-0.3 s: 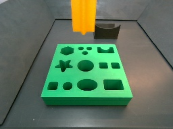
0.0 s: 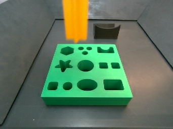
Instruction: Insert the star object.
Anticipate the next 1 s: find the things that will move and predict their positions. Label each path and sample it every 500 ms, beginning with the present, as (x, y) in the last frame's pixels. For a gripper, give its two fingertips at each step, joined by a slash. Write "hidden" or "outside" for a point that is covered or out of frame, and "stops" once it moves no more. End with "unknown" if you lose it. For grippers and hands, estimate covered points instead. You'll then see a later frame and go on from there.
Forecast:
orange star peg: (76, 15) (58, 32) (58, 42)
robot gripper: outside (48, 1)/(66, 2) (49, 15)/(66, 17)

